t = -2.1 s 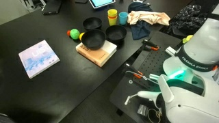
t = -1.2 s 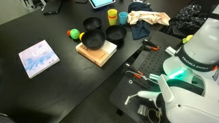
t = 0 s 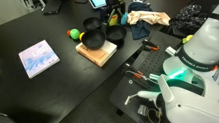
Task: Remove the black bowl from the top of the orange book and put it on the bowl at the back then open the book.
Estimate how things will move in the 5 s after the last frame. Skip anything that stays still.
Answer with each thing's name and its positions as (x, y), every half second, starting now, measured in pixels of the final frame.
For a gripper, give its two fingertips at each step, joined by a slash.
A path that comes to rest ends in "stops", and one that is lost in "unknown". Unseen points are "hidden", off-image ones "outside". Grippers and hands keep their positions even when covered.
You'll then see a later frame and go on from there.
black bowl: (93, 40) (93, 40) (93, 40) (93, 40) (92, 39) (91, 39) (90, 34) (89, 27) (88, 23) (87, 19) (89, 19)
gripper: (119, 23)/(108, 29) (117, 27)/(107, 32) (114, 27)/(104, 32) (109, 30)/(100, 35) (105, 35)/(101, 37) (102, 36)/(101, 36) (101, 31)/(100, 31) (101, 22)/(101, 22) (100, 22)/(99, 22) (99, 15)/(98, 16) (100, 17)/(100, 17)

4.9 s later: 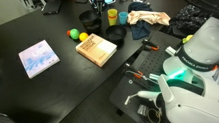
black bowl: (89, 18) (90, 25) stops
gripper: (101, 17)/(100, 17) (101, 19)/(98, 20) (102, 17)/(93, 18) (94, 18)/(82, 18) (94, 29)/(82, 30) (102, 41)/(92, 44) (107, 45)/(97, 49) (110, 47)/(101, 52) (113, 43)/(106, 48) (116, 40)/(109, 46) (115, 41)/(108, 47)

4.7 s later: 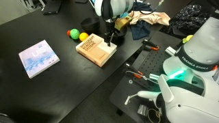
orange book: (96, 50) (96, 50) (96, 50) (96, 50) (96, 49) (96, 48) (95, 46) (94, 46) (94, 48) (93, 51) (90, 55)
gripper: (116, 40)/(109, 46) (114, 43)/(106, 48) (112, 44)/(104, 49) (112, 44)/(102, 45) (111, 42)/(100, 43) (109, 41)/(99, 42) (102, 39)/(92, 41) (96, 36)/(87, 40) (88, 38)/(77, 43) (77, 43)/(64, 47) (79, 47)/(64, 49)

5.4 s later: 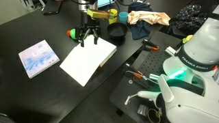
gripper: (95, 44)/(83, 47) (109, 43)/(99, 47) (116, 42)/(106, 46) (118, 43)/(109, 47) (117, 43)/(107, 46) (116, 45)/(106, 48) (113, 46)/(103, 47) (113, 46)/(103, 47) (110, 45)/(100, 45) (109, 46)/(97, 46) (105, 45)/(93, 44)

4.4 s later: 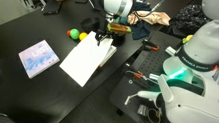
gripper: (109, 46)/(98, 46) (106, 45)/(94, 44) (100, 43)/(88, 42) (99, 44)/(89, 46) (100, 39)/(93, 43) (100, 43)/(97, 45) (97, 42)/(96, 42) (93, 42)/(88, 44) (86, 45)/(83, 46) (85, 46)/(75, 50) (83, 50)/(72, 55)

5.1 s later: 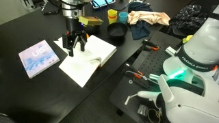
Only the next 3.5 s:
gripper: (82, 51)/(72, 56) (84, 54)/(78, 61) (78, 56)/(73, 65) (74, 60)/(68, 68) (76, 60)/(68, 67) (82, 46)/(74, 52) (91, 32)/(82, 39) (94, 29)/(84, 38)

